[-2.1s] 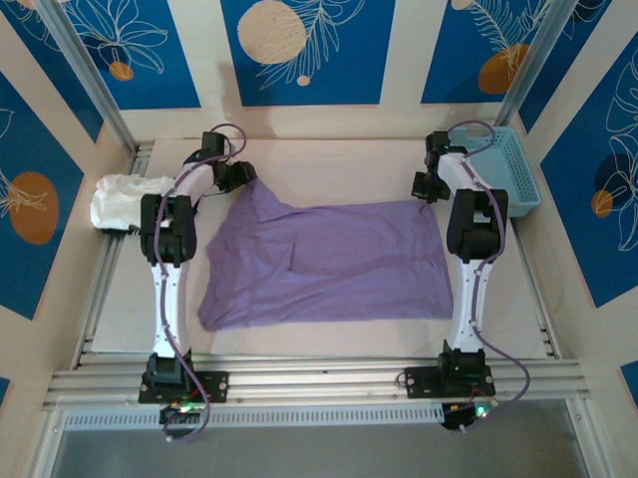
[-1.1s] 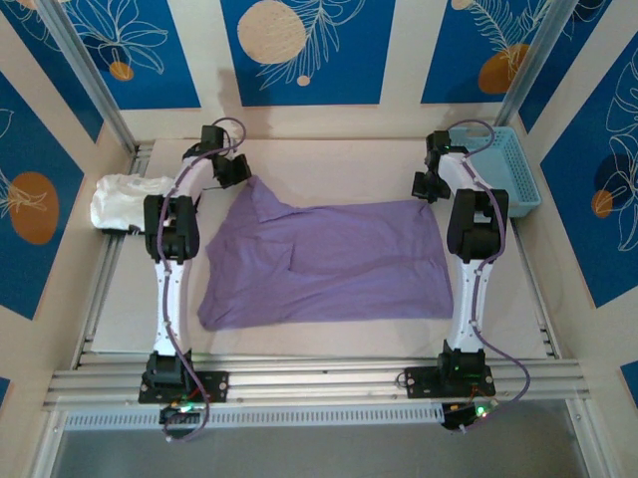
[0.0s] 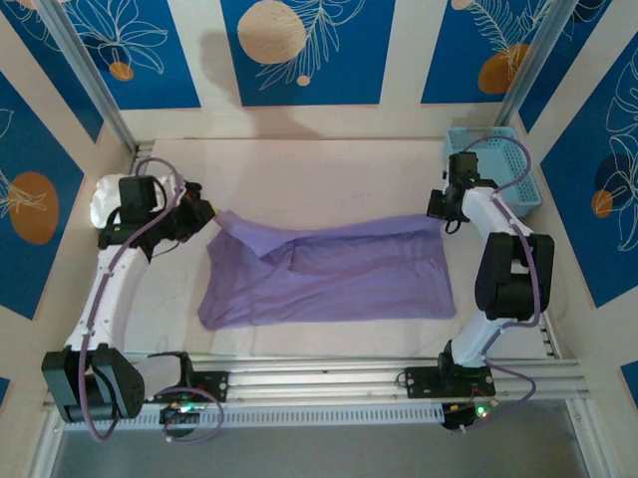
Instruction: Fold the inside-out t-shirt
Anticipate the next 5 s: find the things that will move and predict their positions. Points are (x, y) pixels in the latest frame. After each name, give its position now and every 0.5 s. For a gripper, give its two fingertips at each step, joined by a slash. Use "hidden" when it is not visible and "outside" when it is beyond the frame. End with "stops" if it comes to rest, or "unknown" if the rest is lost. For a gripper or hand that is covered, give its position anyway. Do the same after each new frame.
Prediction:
robot's left gripper: (215, 211)/(215, 211) (212, 242)/(212, 242) (217, 266)/(217, 266) (217, 265)/(217, 265) (217, 263)/(217, 263) (218, 266)/(218, 266) (217, 270)/(217, 270) (215, 275)/(215, 275) (201, 285)/(216, 273) (204, 275)/(230, 262) (213, 277)/(241, 270)
robot's right gripper: (440, 211)/(441, 211) (439, 245)/(440, 245) (402, 241)/(425, 241) (272, 288)/(293, 262) (242, 290)/(262, 262) (255, 274)/(273, 252) (270, 272)/(276, 264) (274, 285)/(275, 285) (280, 305)/(286, 293) (283, 288)/(287, 284) (285, 297)/(288, 294)

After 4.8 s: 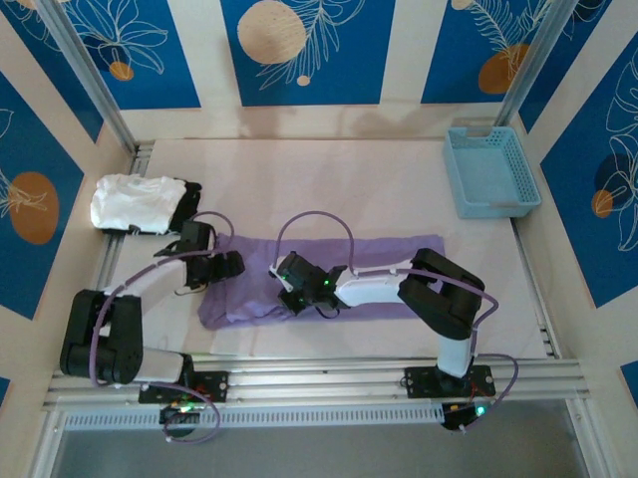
purple t-shirt: (324, 280) (329, 280) (323, 279) (294, 268) (282, 263) (276, 260) (269, 257) stops
robot's left gripper: (209, 277)/(238, 267) (233, 275)/(249, 271) (241, 274)/(241, 274) (209, 253)/(209, 253) (156, 219)/(157, 219) (258, 232)/(262, 233) (290, 235)/(317, 235) (258, 259)/(280, 252) (298, 273)/(302, 272) (312, 286)/(328, 288) (240, 244)/(259, 235)
robot's right gripper: (284, 296)/(287, 293) (285, 297)/(288, 294) (285, 296)/(292, 289) (307, 270)/(319, 262) (342, 254)/(355, 248) (347, 255)/(360, 250) (352, 252)/(369, 250) (314, 228)/(328, 231) (324, 222)/(326, 222) (332, 212)/(343, 215) (292, 267)/(301, 266)

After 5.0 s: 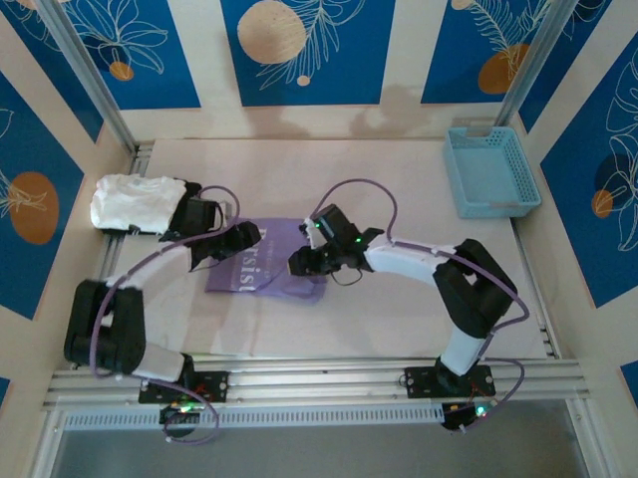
purple t-shirt: (268, 258) (282, 270) (289, 277) (289, 277) (289, 277) (287, 273) (295, 244) (308, 190) (299, 213) (293, 251) (293, 253)
robot's left gripper: (240, 245)/(258, 236) (246, 279)/(265, 273) (299, 283)/(319, 285) (260, 225)/(282, 221) (269, 228)/(289, 226) (279, 230)/(284, 229) (276, 212)/(276, 212) (274, 137)/(274, 137) (263, 223)/(264, 223) (261, 234)/(261, 233) (251, 236)/(266, 232)
robot's right gripper: (292, 268)/(301, 267) (315, 266)/(323, 267) (331, 216)/(344, 216) (335, 242)/(356, 246) (323, 242)/(339, 246) (327, 242)/(331, 243) (329, 221)/(331, 221) (339, 132)/(341, 132) (323, 223)/(325, 223) (323, 231)/(325, 231) (327, 233)/(337, 234)

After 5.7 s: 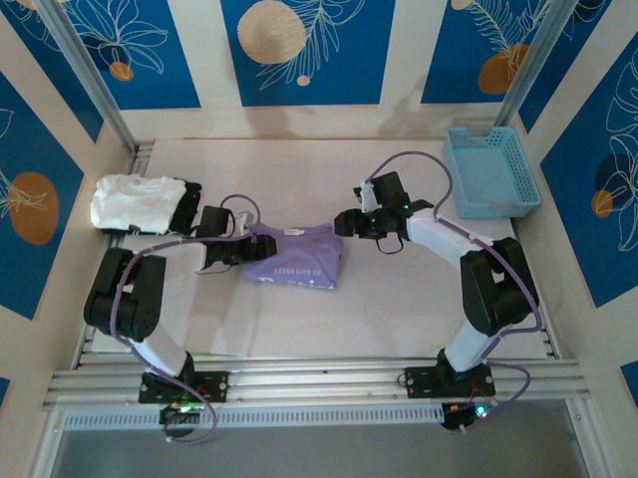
purple t-shirt: (293, 256) (304, 257) (300, 246) (242, 206) (191, 186) (160, 196) (137, 202) (134, 204) stops
robot's left gripper: (255, 254)/(276, 249) (279, 257)/(283, 256) (280, 245)/(281, 245) (229, 190)/(230, 190) (169, 163)/(171, 164) (136, 176)/(138, 176) (90, 190)/(107, 192) (99, 186)/(129, 177) (174, 197)/(197, 190) (169, 181)/(197, 172) (159, 249)/(193, 235)
robot's right gripper: (336, 228)/(353, 229) (336, 230)/(353, 231) (348, 229)/(365, 230) (358, 230)/(379, 231) (357, 228)/(377, 228) (355, 229)/(376, 229) (357, 234)/(378, 234) (357, 230)/(379, 229) (355, 232)/(377, 230) (368, 226)/(402, 223) (405, 224)/(443, 225)

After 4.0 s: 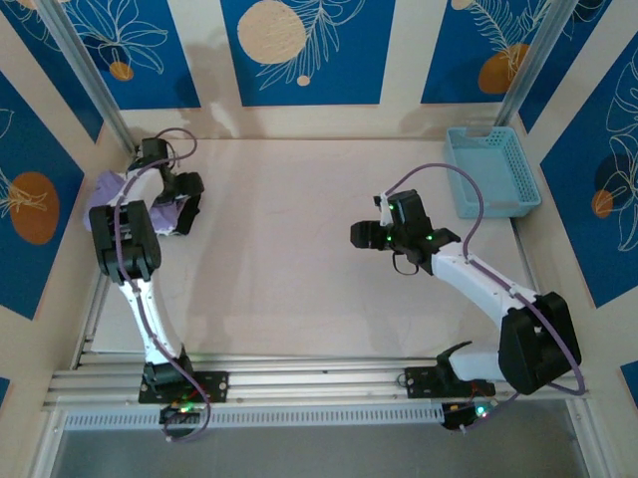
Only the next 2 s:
robot's left gripper: (176, 196)/(199, 189) (167, 183)/(196, 173) (158, 252)/(191, 238) (167, 243)/(202, 236) (181, 233)/(215, 231)
robot's right gripper: (355, 232)/(377, 230) (370, 224)/(405, 222) (406, 230)/(444, 231) (413, 234)/(448, 236) (404, 223)/(438, 221)

